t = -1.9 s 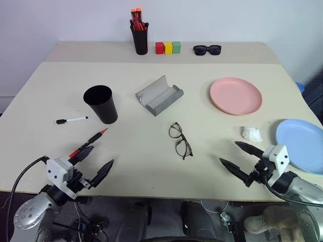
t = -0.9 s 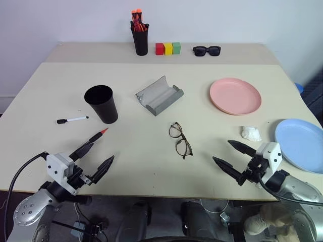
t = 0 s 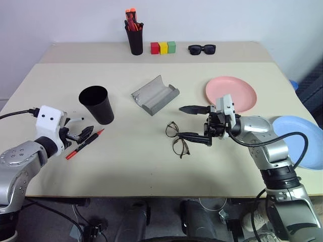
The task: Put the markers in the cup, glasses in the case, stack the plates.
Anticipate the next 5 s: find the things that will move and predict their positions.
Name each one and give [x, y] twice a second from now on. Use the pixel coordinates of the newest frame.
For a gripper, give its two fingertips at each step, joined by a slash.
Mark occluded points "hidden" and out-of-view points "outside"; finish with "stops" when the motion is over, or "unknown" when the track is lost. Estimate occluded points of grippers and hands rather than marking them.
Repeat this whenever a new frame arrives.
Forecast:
red and black marker: [85, 144] [84, 144] [88, 147] [103, 124] [86, 92] [78, 76] [76, 70] [81, 72] [87, 75] [100, 99] [101, 106]
left gripper: [70, 118]/[94, 126] [73, 134]/[93, 145] [89, 145]/[95, 149] [106, 123]/[108, 125] [87, 92]/[90, 94] [79, 76]/[82, 78] [78, 71]/[81, 72] [81, 73]/[85, 74] [86, 75]/[91, 76] [79, 78]/[100, 81] [26, 65]/[55, 64]
right gripper: [176, 134]/[179, 109] [167, 140]/[168, 114] [162, 141]/[163, 115] [161, 141]/[163, 115] [156, 131]/[161, 106] [154, 126]/[160, 102] [153, 125]/[159, 101] [152, 122]/[158, 98] [152, 116]/[159, 93] [152, 114]/[160, 92] [157, 134]/[161, 110]

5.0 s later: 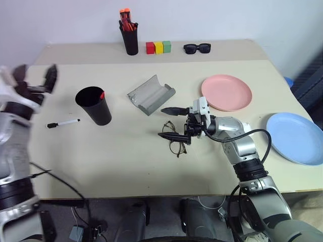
white marker with black cap: [64, 123] [62, 124] [61, 124] [61, 124] [61, 124] [61, 124] [62, 127] [64, 129] [64, 129] [64, 130] [63, 132]
left gripper: [26, 65]/[55, 64] [40, 98]/[60, 117] [50, 104]/[56, 126] [55, 107]/[59, 129] [56, 110]/[59, 132] [58, 113]/[61, 135] [62, 118]/[66, 141] [63, 122]/[69, 143] [62, 123]/[67, 140] [60, 125]/[64, 137] [60, 132]/[62, 136]
right gripper: [157, 134]/[161, 110] [153, 140]/[155, 115] [150, 139]/[153, 115] [150, 138]/[154, 114] [150, 137]/[155, 114] [151, 137]/[156, 114] [153, 139]/[159, 115] [155, 138]/[162, 115] stops

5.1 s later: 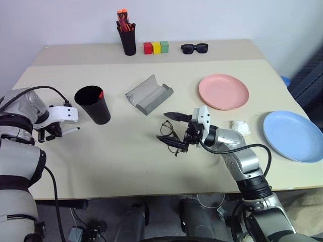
white marker with black cap: [63, 133] [61, 130] [26, 99] [34, 67] [61, 66] [75, 74] [80, 81] [94, 106] hidden hidden hidden
left gripper: [60, 133]/[62, 136] [58, 130]/[60, 133] [28, 101]/[31, 103] [39, 70]/[43, 71] [64, 70]/[68, 71] [78, 76]/[81, 78] [82, 83]/[85, 85] [76, 86]/[92, 88] [75, 65]/[97, 67] [124, 57]/[147, 65] [155, 87]/[173, 98]
right gripper: [156, 136]/[164, 114] [155, 134]/[163, 112] [158, 129]/[166, 109] [158, 127]/[165, 107] [158, 124]/[166, 104] [159, 117]/[168, 97] [160, 114]/[169, 94] [160, 114]/[169, 94] [166, 113]/[178, 94] [180, 114]/[193, 97] [187, 113]/[202, 97]

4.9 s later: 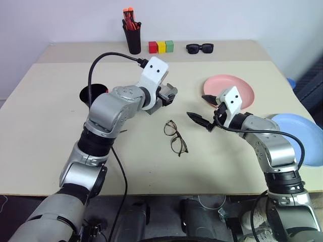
gray glasses case: [153, 95] [153, 95] [154, 95] [155, 95] [154, 96] [153, 96] [155, 104] [157, 115] [157, 121] [154, 120] [153, 118]
tortoiseshell eyeglasses: [176, 138] [176, 138] [176, 138] [177, 138] [177, 138] [176, 138] [176, 140] [178, 143] [179, 147] stops
left gripper: [156, 85]/[175, 96] [149, 96]/[167, 107] [148, 99]/[161, 109] [147, 102]/[156, 110] [151, 103]/[158, 108] [153, 103]/[156, 106] [153, 110]/[155, 113] [152, 120]/[155, 123] [150, 128]/[153, 130] [145, 129]/[147, 131] [144, 127]/[146, 130]
right gripper: [186, 112]/[201, 96] [190, 114]/[204, 98] [190, 114]/[205, 98] [190, 114]/[205, 98] [193, 116]/[209, 100] [200, 120]/[214, 103] [203, 119]/[217, 102] [202, 117]/[217, 100] [201, 117]/[216, 100] [201, 118]/[216, 101] [201, 119]/[216, 103]

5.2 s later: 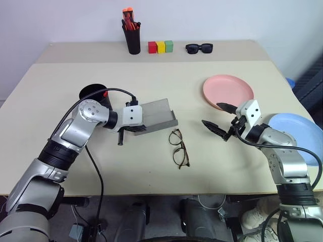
gray glasses case: [154, 117] [159, 120] [162, 118] [168, 116] stops
tortoiseshell eyeglasses: [179, 148] [180, 153] [180, 154] [180, 154] [180, 154] [181, 154] [184, 155] [183, 155] [182, 155] stops
left gripper: [145, 127]/[146, 129] [148, 128]/[150, 131] [152, 126]/[153, 128] [159, 120]/[160, 125] [166, 101]/[166, 120] [159, 111]/[163, 131] [142, 133]/[148, 152] [143, 139]/[148, 160] [146, 146]/[149, 169] [147, 149]/[149, 172] [148, 151]/[149, 174]
right gripper: [201, 120]/[216, 104] [202, 119]/[217, 103] [203, 119]/[218, 103] [204, 120]/[219, 104] [209, 126]/[223, 110] [204, 149]/[212, 135] [182, 157]/[187, 143] [183, 160]/[187, 147] [185, 163]/[188, 149] [183, 165]/[186, 152] [181, 166]/[182, 153]

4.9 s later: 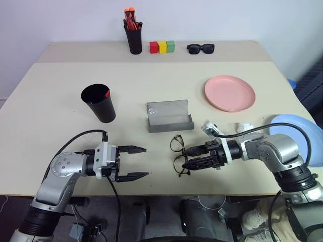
tortoiseshell eyeglasses: [180, 155] [179, 155] [173, 159] [172, 158] [172, 158] [172, 158] [172, 158] [172, 158] [174, 156] [176, 155] [178, 154]
left gripper: [148, 150]/[149, 173] [147, 154]/[149, 177] [147, 154]/[149, 177] [146, 154]/[148, 176] [144, 153]/[147, 175] [141, 150]/[144, 171] [139, 150]/[142, 171] [137, 147]/[139, 168] [138, 144]/[140, 164] [139, 140]/[141, 161] [139, 139]/[142, 160]
right gripper: [182, 166]/[183, 153] [177, 165]/[178, 153] [175, 157]/[175, 155] [176, 152]/[177, 147] [178, 145]/[180, 138] [170, 146]/[177, 127] [168, 150]/[176, 130] [171, 155]/[177, 133] [172, 153]/[177, 132] [173, 152]/[177, 131] [176, 151]/[180, 130]

